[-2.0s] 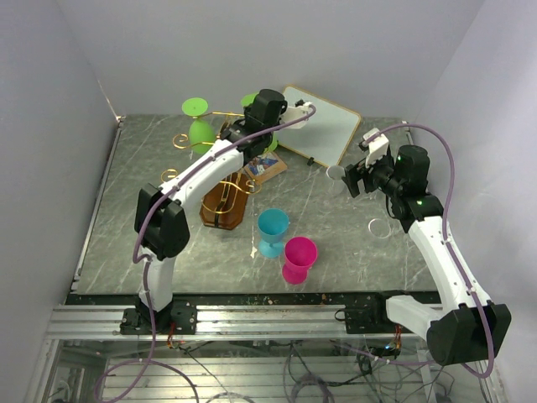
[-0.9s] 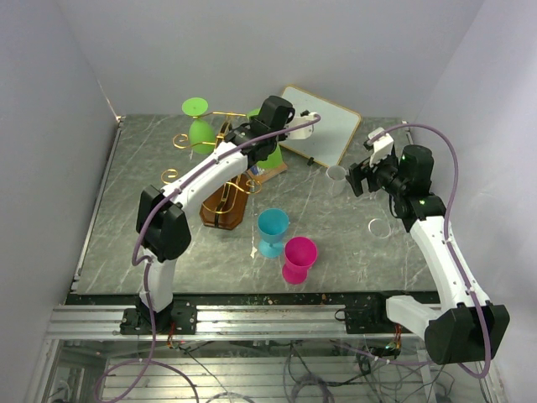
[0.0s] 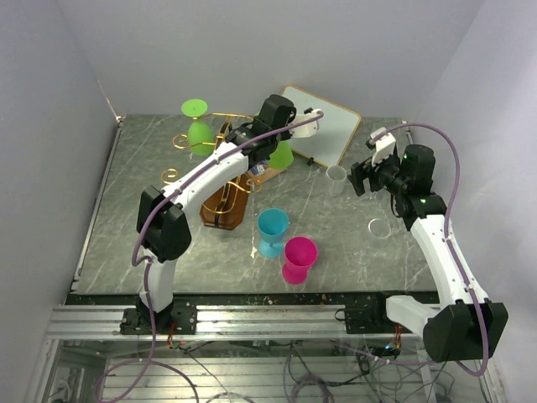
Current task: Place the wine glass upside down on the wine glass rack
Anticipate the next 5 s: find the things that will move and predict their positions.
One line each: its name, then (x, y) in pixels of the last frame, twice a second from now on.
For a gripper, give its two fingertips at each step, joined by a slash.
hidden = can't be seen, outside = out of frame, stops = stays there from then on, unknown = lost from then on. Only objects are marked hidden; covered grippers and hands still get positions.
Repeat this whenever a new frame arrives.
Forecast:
green wine glass: (278, 146) (276, 139) (274, 138) (272, 138) (269, 140) (266, 143) (266, 145) (267, 141) stops
robot's left gripper: (269, 120)/(269, 120) (268, 114)/(268, 114) (266, 113)/(266, 113) (264, 113)/(264, 113) (263, 114)/(263, 115) (262, 115)/(263, 118) (260, 119)/(261, 123) (255, 118)/(257, 124) (243, 107)/(252, 125) (203, 101)/(231, 123) (185, 119)/(215, 138)
robot's right gripper: (349, 175)/(372, 161) (349, 176)/(372, 162) (349, 176)/(372, 162) (350, 176)/(373, 162) (351, 175)/(374, 162) (351, 175)/(374, 162) (351, 175)/(374, 162) (351, 177)/(374, 163) (348, 179)/(370, 165) (344, 173)/(362, 157) (335, 163)/(350, 155)

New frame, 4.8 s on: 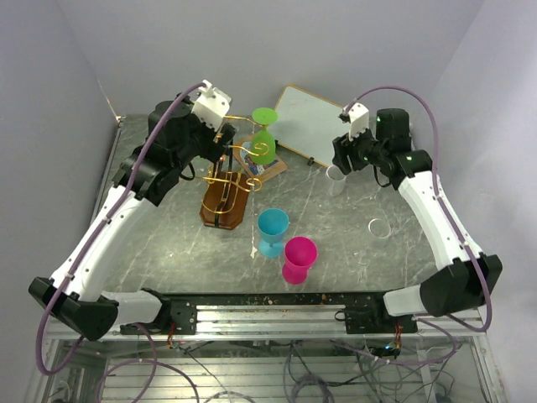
clear wine glass: (336, 182) (336, 182) (336, 182) (336, 182) (334, 159) (331, 117) (319, 86) (302, 85) (297, 88) (295, 90) (289, 96)
robot's left gripper: (193, 117)/(222, 137) (179, 124)/(209, 143) (182, 127)/(211, 146) (182, 128)/(212, 146) (184, 125)/(214, 143) (194, 114)/(224, 126) (226, 91)/(250, 97) (243, 96)/(260, 98) (255, 104)/(262, 105) (259, 104)/(259, 104) (250, 105)/(250, 105)
robot's right gripper: (334, 161)/(349, 150) (339, 169)/(348, 164) (339, 173)/(344, 170) (340, 171)/(343, 170) (342, 165)/(343, 164) (353, 104)/(355, 103) (342, 72)/(344, 70) (326, 72)/(328, 71) (323, 75)/(324, 73) (322, 76)/(323, 75) (315, 89)/(329, 77)

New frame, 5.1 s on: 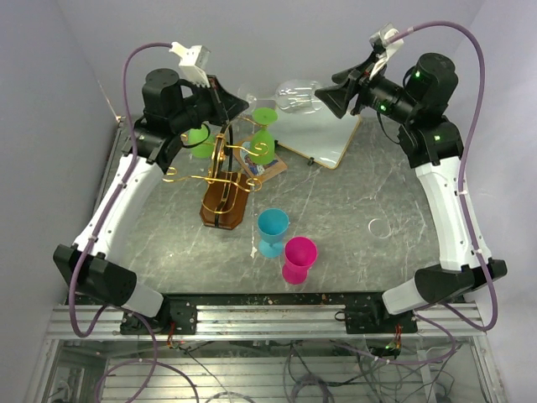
clear wine glass: (288, 97) (238, 82) (154, 81) (118, 101) (145, 140) (180, 150) (194, 151) (198, 155) (198, 158) stops
robot's left gripper: (247, 103)/(247, 103) (187, 82)/(187, 82) (100, 82)/(100, 82) (102, 106)/(102, 106) (127, 115)/(127, 115) (155, 121)/(155, 121) (172, 120)/(172, 120) (181, 122)/(181, 122) (187, 126)/(187, 126) (190, 130)/(190, 130) (188, 132)/(188, 132)
robot's right gripper: (316, 91)/(331, 77) (334, 106)/(359, 86) (332, 157)/(352, 141) (336, 158)/(357, 143) (336, 158)/(357, 143) (335, 159)/(355, 144) stops

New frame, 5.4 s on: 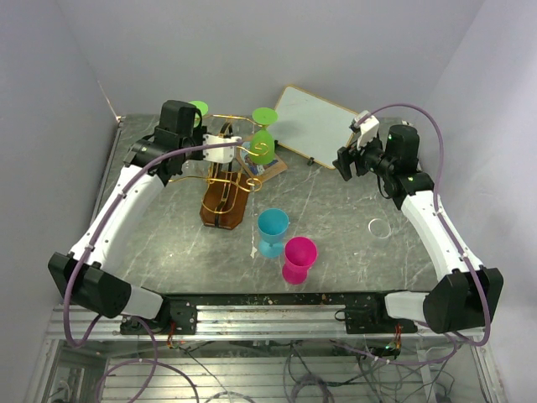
robot's left gripper: (184, 134)/(184, 134) (176, 134)/(176, 134) (172, 136)/(172, 136) (173, 134)/(173, 134) (179, 138)/(179, 138) (179, 138)/(180, 139) (179, 137)/(180, 142) (175, 131)/(179, 146) (181, 128)/(189, 152) (180, 117)/(201, 145) (180, 115)/(202, 143)
robot's right gripper: (334, 162)/(354, 147) (334, 162)/(353, 147) (334, 162)/(353, 147) (334, 162)/(354, 147) (335, 162)/(354, 147) (335, 162)/(355, 148) (335, 163)/(355, 148) (336, 163)/(356, 148) (343, 161)/(364, 147) (372, 187)/(397, 171) (381, 225)/(397, 215)

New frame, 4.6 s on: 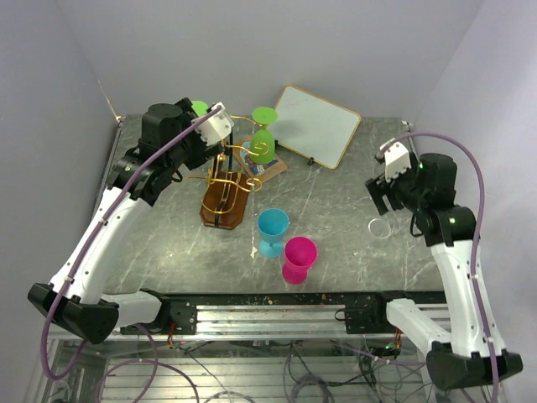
clear wine glass: (378, 233) (377, 232) (377, 230) (372, 213) (354, 167) (336, 121) (331, 120) (330, 122) (317, 118) (303, 113) (277, 100)
robot's left gripper: (180, 116)/(201, 144) (181, 115)/(202, 143) (183, 116)/(204, 144) (183, 111)/(208, 137) (197, 97)/(228, 114) (251, 107)/(270, 113) (279, 122)/(292, 126) (287, 129)/(294, 131) (292, 130)/(292, 130) (285, 129)/(285, 129) (238, 104)/(238, 104)
robot's right gripper: (374, 193)/(399, 177) (381, 226)/(394, 218) (381, 226)/(384, 224) (383, 205)/(385, 204) (377, 129)/(379, 127) (359, 110)/(361, 109) (355, 112)/(356, 111) (354, 114)/(356, 113) (353, 116)/(354, 115) (349, 121)/(355, 116) (349, 123)/(362, 112)

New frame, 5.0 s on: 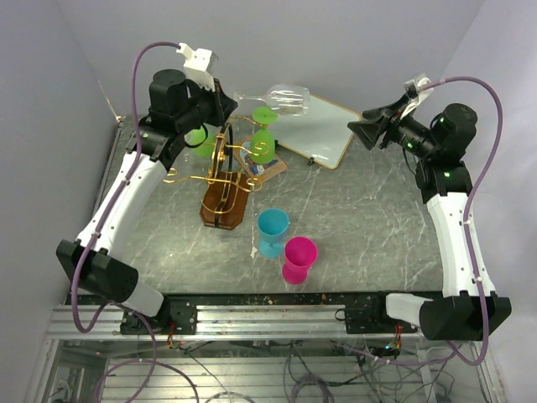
clear wine glass: (278, 100) (268, 102) (291, 135) (291, 160) (282, 164) (274, 168) (268, 171) (262, 173) (260, 175) (263, 181) (268, 186)
robot's left gripper: (238, 104)/(238, 104) (227, 93)/(227, 93) (261, 110)/(261, 110) (272, 130)/(272, 130) (262, 135)/(262, 135) (254, 136)/(254, 136) (250, 138)/(250, 138) (244, 137)/(244, 137) (244, 140)/(244, 140) (249, 144)/(249, 144) (258, 146)/(258, 146)
robot's right gripper: (349, 122)/(362, 112) (352, 122)/(366, 113) (358, 119)/(373, 110) stops

